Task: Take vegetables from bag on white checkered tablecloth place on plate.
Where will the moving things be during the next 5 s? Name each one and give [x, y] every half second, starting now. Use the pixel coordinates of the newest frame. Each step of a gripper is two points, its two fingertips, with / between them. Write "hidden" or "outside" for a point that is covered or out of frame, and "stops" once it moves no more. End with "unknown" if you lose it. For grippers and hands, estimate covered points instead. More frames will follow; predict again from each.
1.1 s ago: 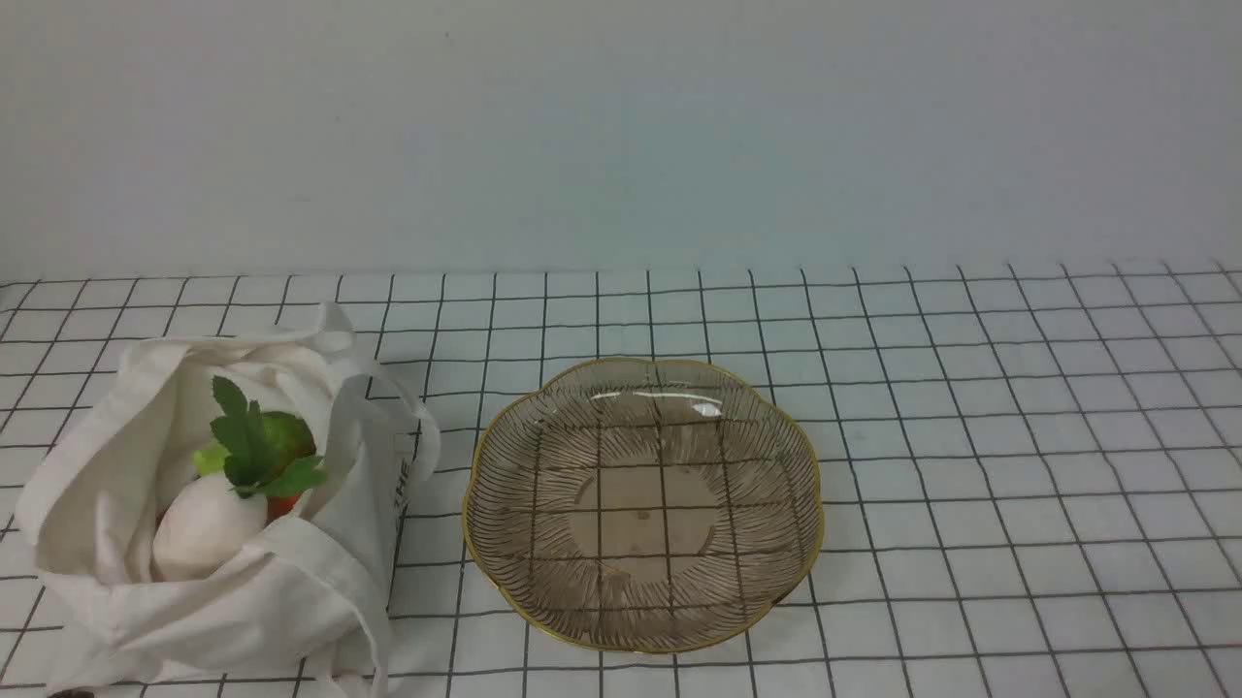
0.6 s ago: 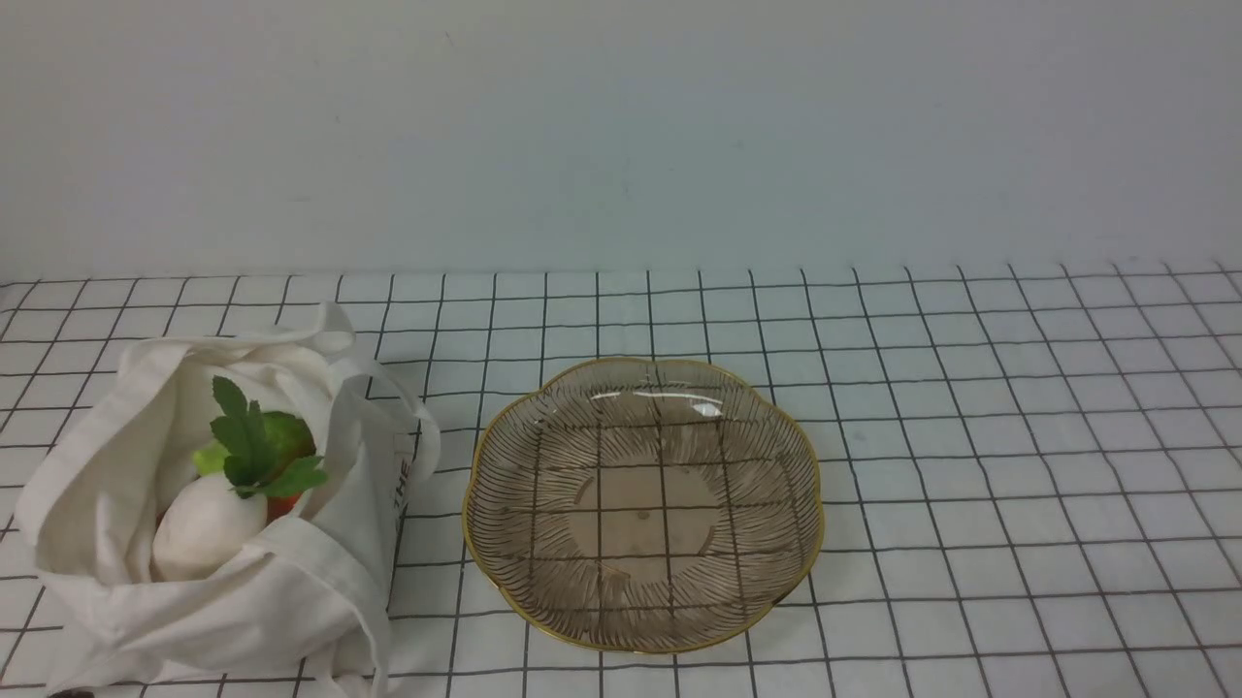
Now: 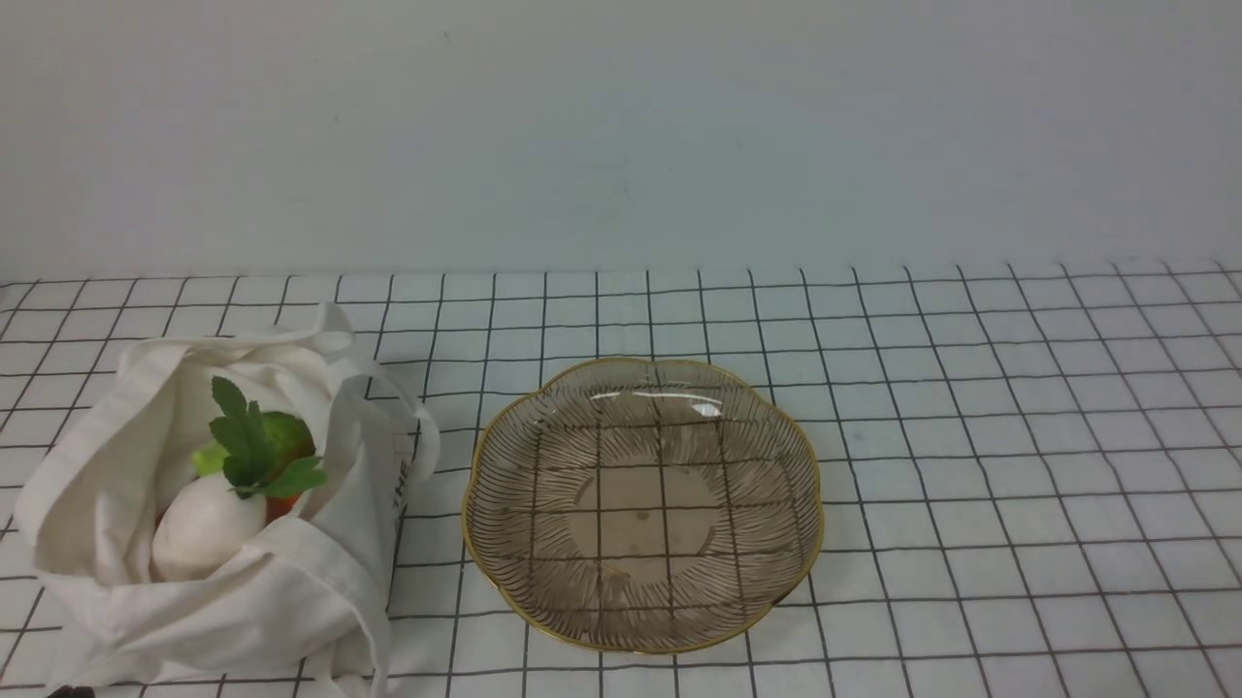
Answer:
white radish with green leaves: [227, 494] [227, 494] [227, 494] [227, 494] [227, 495] [229, 498] [230, 500] [229, 501] [225, 496] [221, 492] [203, 359]
robot's left gripper: outside outside [29, 438]/[29, 438] [194, 470]/[214, 475] [194, 457]/[292, 492] [223, 474]/[267, 491] [200, 383]/[200, 383] [209, 463]/[265, 484] [230, 471]/[300, 496] [260, 471]/[261, 471] [201, 355]/[201, 355]

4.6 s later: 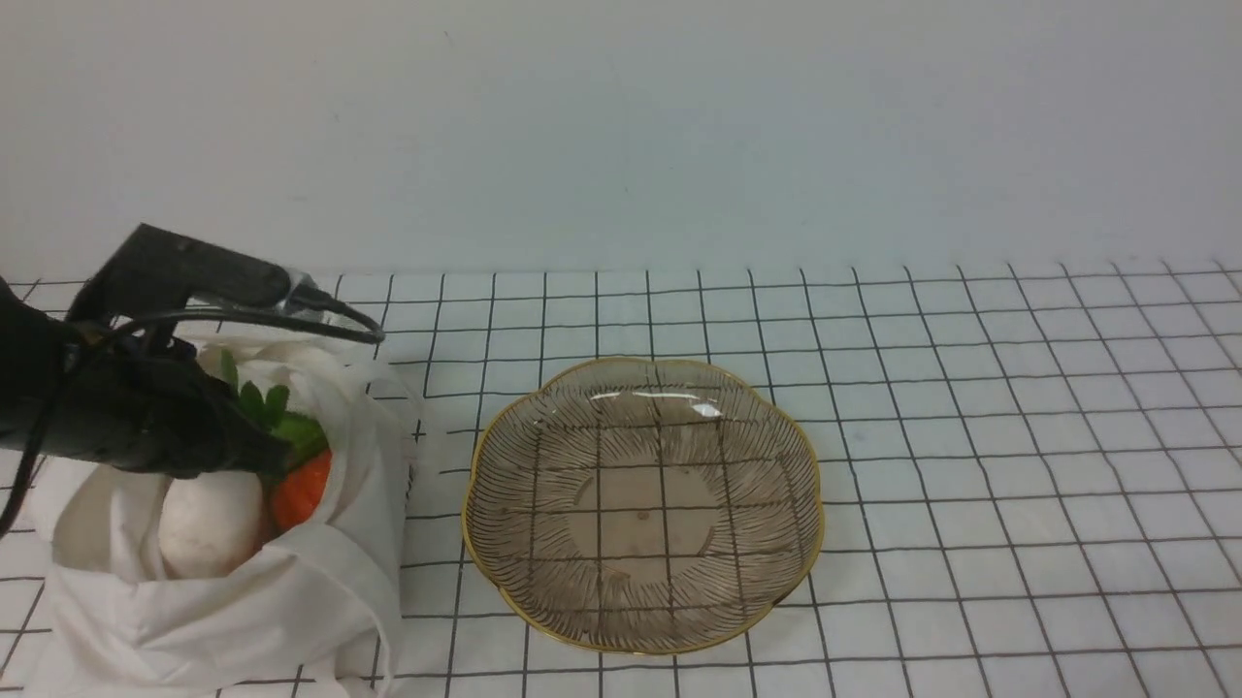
white radish with green leaves: [219, 491] [197, 312] [400, 338] [588, 439] [650, 487] stops
robot's left gripper: [246, 436]/[246, 436] [175, 286]/[175, 286] [402, 157]/[402, 157] [612, 417]/[631, 423] [559, 334]/[629, 352] [150, 95]/[150, 95] outside [23, 601]/[23, 601] [53, 657]/[53, 657] outside outside

